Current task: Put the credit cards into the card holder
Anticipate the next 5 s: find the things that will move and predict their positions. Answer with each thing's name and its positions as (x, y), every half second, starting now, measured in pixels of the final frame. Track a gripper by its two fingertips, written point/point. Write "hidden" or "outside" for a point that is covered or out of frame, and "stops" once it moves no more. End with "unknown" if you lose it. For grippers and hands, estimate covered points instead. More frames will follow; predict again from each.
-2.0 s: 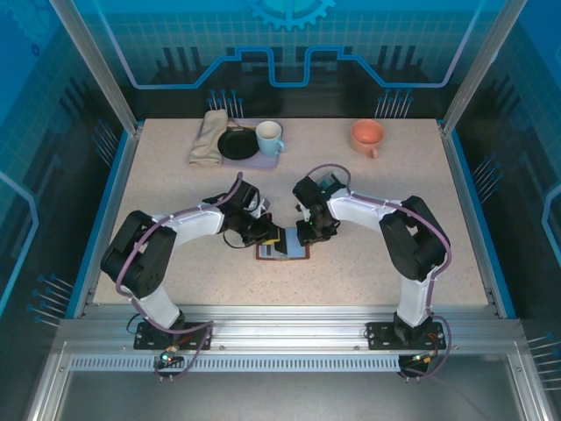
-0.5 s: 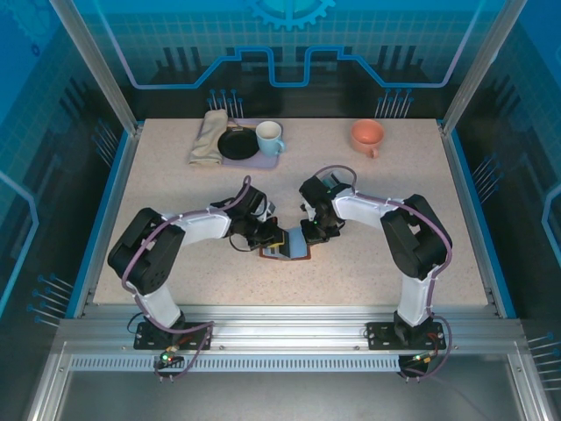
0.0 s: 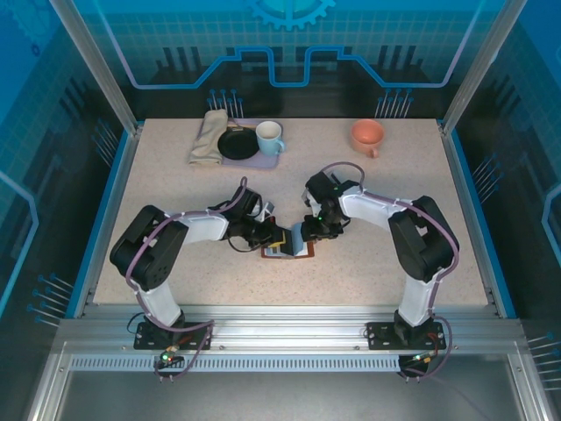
robot's left gripper: (284, 242)/(284, 242) (284, 242)/(284, 242) (284, 240)/(284, 240) (282, 239)/(283, 239) (286, 243)/(289, 242) (280, 245)/(284, 243) (286, 242)/(287, 242) (289, 244)/(291, 243) (278, 246)/(288, 242) (270, 219)/(285, 213) (286, 210)/(301, 202)
robot's right gripper: (307, 240)/(319, 239) (306, 231)/(321, 230) (308, 239)/(315, 238) (310, 238)/(313, 238) (309, 238)/(312, 238) (309, 238)/(312, 238) (309, 238)/(311, 238) (308, 240)/(309, 240) (306, 240)/(314, 241) (324, 189)/(338, 187) (327, 189)/(340, 184)

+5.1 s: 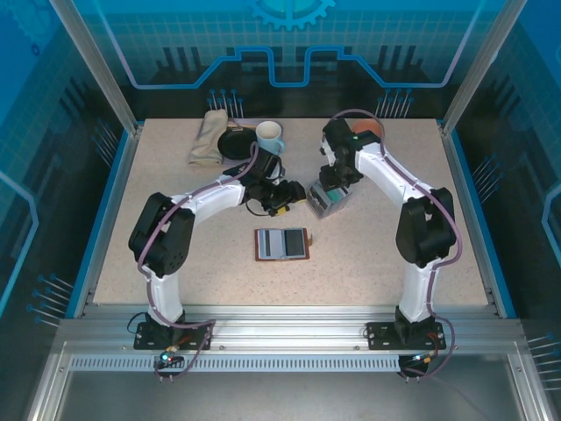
green credit card: (330, 192) (330, 192) (324, 199) stops
clear box of cards: (328, 195) (330, 196) (322, 202) stops
robot's right gripper: (328, 187)/(342, 182) (327, 180)/(347, 181) (318, 193)/(335, 196) (327, 183)/(344, 181) (315, 197)/(325, 193) (317, 198)/(327, 193) (319, 199)/(328, 194) (321, 198)/(328, 193) (322, 196)/(327, 193) stops

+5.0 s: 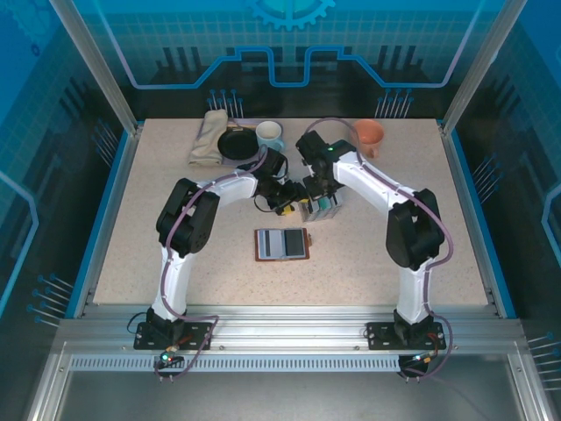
green credit card: (322, 202) (322, 202) (322, 202) (322, 202) (319, 201) (314, 196) (312, 187) (309, 178) (307, 175) (308, 177) (310, 193)
robot's left gripper: (293, 210)/(306, 202) (293, 210)/(306, 202) (293, 210)/(306, 202) (294, 210)/(306, 202) (294, 210)/(306, 202) (291, 212)/(305, 203) (289, 184)/(300, 170) (302, 175)/(306, 167) (305, 173)/(305, 172) (304, 176)/(305, 173) (287, 190)/(293, 183)
robot's right gripper: (323, 192)/(323, 192) (318, 196)/(328, 192) (321, 199)/(330, 194) (323, 196)/(329, 193) (325, 192)/(326, 192) (325, 189)/(325, 188) (319, 184)/(319, 184) (316, 176)/(316, 176) (312, 175)/(316, 178) (314, 178)/(315, 178) (321, 188)/(321, 188)

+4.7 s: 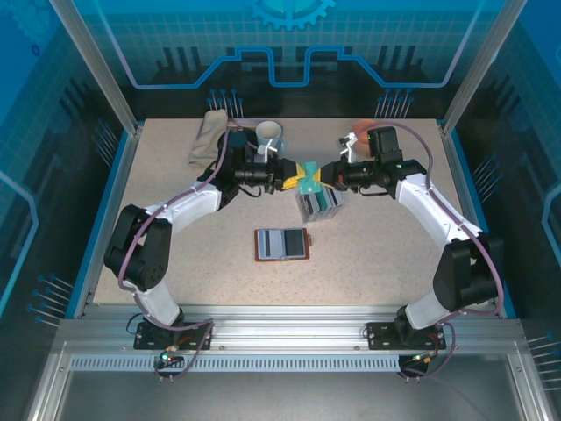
green credit card: (309, 178) (310, 203) (300, 230) (296, 240) (296, 240) (299, 237) hidden hidden hidden hidden hidden
robot's left gripper: (303, 177)/(305, 174) (265, 213)/(277, 204) (250, 239)/(265, 231) (253, 245)/(266, 237) (258, 245)/(266, 240) (263, 240)/(264, 239) (266, 239)/(266, 238) (268, 236)/(268, 236) (268, 236)/(268, 236) (268, 237)/(268, 237) (264, 242)/(266, 241)
robot's right gripper: (315, 179)/(316, 179) (315, 204)/(316, 204) (297, 236)/(297, 236) (299, 238)/(299, 238) (301, 238)/(301, 238) (301, 237)/(301, 237) (289, 221)/(289, 221) (277, 223)/(277, 223) (275, 228)/(275, 228) (284, 227)/(285, 227) (301, 234)/(302, 234)

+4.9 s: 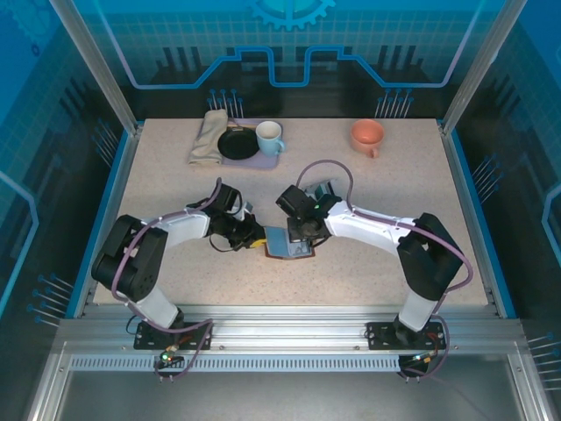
green credit card: hidden (290, 240) (289, 240) (286, 239) (285, 239) (283, 239) (283, 240) stops
robot's left gripper: (265, 242)/(266, 241) (262, 244)/(265, 242) (259, 247)/(262, 246) (258, 248)/(262, 246) stops
robot's right gripper: (302, 232)/(303, 232) (289, 229)/(289, 229) (293, 240)/(294, 240) (290, 238)/(290, 238) (289, 238)/(289, 238) (288, 240)/(288, 240) (287, 241)/(287, 241) (286, 243)/(286, 243) (280, 242)/(284, 243) (283, 243)/(288, 244) (277, 240)/(280, 241)

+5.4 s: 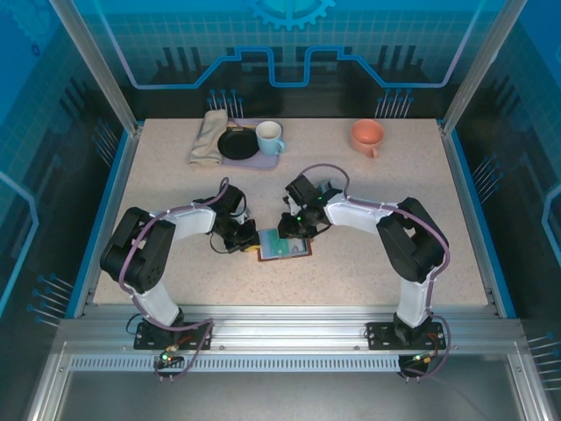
robot's left gripper: (258, 247)/(258, 247) (258, 247)/(258, 247) (258, 247)/(258, 247) (258, 247)/(258, 247) (258, 247)/(258, 247) (249, 242)/(258, 238) (255, 225)/(267, 219) (263, 222)/(274, 215) stops
robot's right gripper: (282, 236)/(287, 236) (281, 242)/(285, 242) (278, 242)/(283, 242) (280, 241)/(284, 241) (274, 243)/(278, 243) (300, 199)/(310, 198) (304, 200)/(315, 195) (307, 201)/(317, 194) (307, 201)/(318, 195) (310, 198)/(318, 193) (312, 196)/(315, 194)

